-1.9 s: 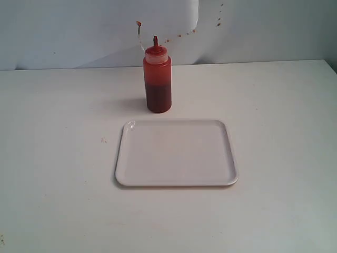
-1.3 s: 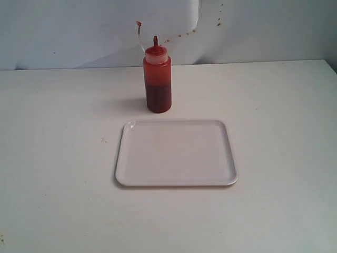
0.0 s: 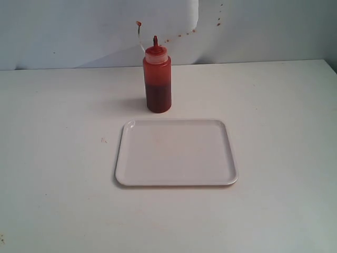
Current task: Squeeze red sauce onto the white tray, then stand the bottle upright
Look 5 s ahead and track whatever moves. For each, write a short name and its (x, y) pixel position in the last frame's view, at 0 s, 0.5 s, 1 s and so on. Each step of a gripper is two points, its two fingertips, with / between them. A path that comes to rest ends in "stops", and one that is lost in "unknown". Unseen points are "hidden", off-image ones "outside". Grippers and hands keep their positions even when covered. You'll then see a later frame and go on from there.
robot's left gripper: outside outside outside outside (75, 38)/(75, 38) (99, 62)/(99, 62) (84, 72)/(111, 72) (94, 71)/(121, 77) (120, 83)/(142, 96) (126, 78)/(148, 93) (146, 87)/(166, 105)

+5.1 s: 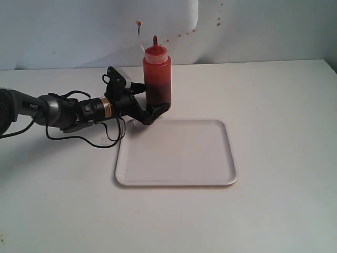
red sauce squeeze bottle: (157, 80) (157, 79) (157, 79) (157, 79) (158, 79) (158, 60) (127, 31) (107, 48) (104, 61) (122, 74) (117, 78)
robot's left gripper: (148, 87)/(168, 105) (148, 86)/(169, 102) (153, 84)/(175, 100) (152, 84)/(175, 100) (158, 88)/(172, 100) (160, 72)/(170, 88) (130, 45)/(144, 70) (102, 64)/(116, 96) (80, 50)/(89, 86) (104, 43)/(101, 80) (98, 39)/(84, 72)
robot's right gripper: outside outside outside outside outside outside outside outside outside (269, 12)/(269, 12) (217, 7)/(217, 7)

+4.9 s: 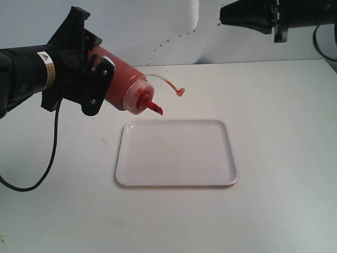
red sauce squeeze bottle: (117, 80) (118, 69) (125, 71) (133, 74) (138, 77) (141, 79) (144, 81) stops
robot's left gripper: (98, 39)/(87, 73) (104, 22)/(87, 52) (124, 21)/(99, 45) (127, 24)/(101, 45) (143, 30)/(114, 47) (143, 30)/(114, 47) (150, 34)/(121, 51) stops
robot's right gripper: (220, 17)/(220, 17) (216, 21)/(216, 21) (178, 59)/(192, 44) (165, 80)/(182, 61) (143, 84)/(157, 64) (140, 96)/(156, 71) (131, 95)/(148, 70) (130, 95)/(141, 79) stops

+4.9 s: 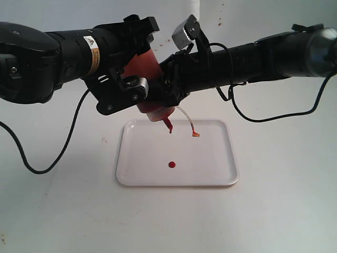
red sauce squeeze bottle: (146, 79) (146, 79) (146, 80) (147, 81) (147, 81) (147, 81) (147, 81) (146, 79) (142, 78) (136, 87) (128, 81)
robot's left gripper: (150, 34)/(121, 51) (151, 35)/(121, 51) (151, 35)/(121, 51) (152, 36)/(123, 52) (152, 36)/(123, 52) (152, 36)/(123, 52) (152, 36)/(123, 52) (152, 36)/(123, 52) (142, 33)/(114, 52) (122, 43)/(100, 68) (107, 49)/(99, 82)
robot's right gripper: (130, 96)/(141, 79) (127, 101)/(143, 75) (125, 96)/(140, 72) (130, 95)/(140, 78) (130, 95)/(140, 78) (130, 95)/(140, 78) (130, 95)/(140, 78) (129, 100)/(141, 77) (137, 93)/(152, 67) (183, 35)/(198, 19) (187, 37)/(202, 21)

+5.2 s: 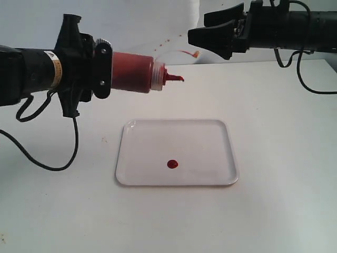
red sauce squeeze bottle: (124, 72) (108, 57) (117, 60) (126, 63) (130, 65) (133, 67) (158, 67) (180, 67) (170, 71) (167, 74) (166, 76)
robot's left gripper: (98, 48)/(98, 82) (79, 38)/(98, 65) (120, 78)/(133, 92) (129, 81)/(142, 97) (133, 82)/(145, 101) (126, 76)/(146, 101) (123, 75)/(144, 99) (116, 72)/(141, 93) (106, 70)/(134, 86) stops
robot's right gripper: (188, 39)/(203, 22) (190, 57)/(202, 35) (137, 81)/(148, 53) (131, 84)/(150, 58) (97, 86)/(112, 64) (109, 86)/(125, 66) (147, 72)/(161, 56) (159, 74)/(170, 60) (156, 76)/(166, 64) (149, 73)/(162, 62) (150, 64)/(161, 52)

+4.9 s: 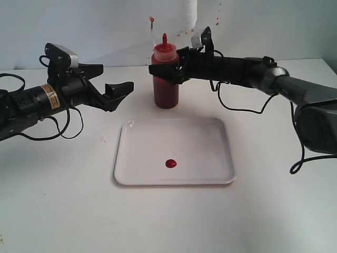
robot's left gripper: (105, 69)/(134, 86) (105, 69)/(134, 86) (106, 70)/(134, 86) (114, 49)/(137, 77) (123, 40)/(123, 40) (100, 59)/(100, 59) outside outside outside outside outside
robot's right gripper: (149, 69)/(160, 57) (151, 47)/(160, 34) outside outside outside outside outside stops

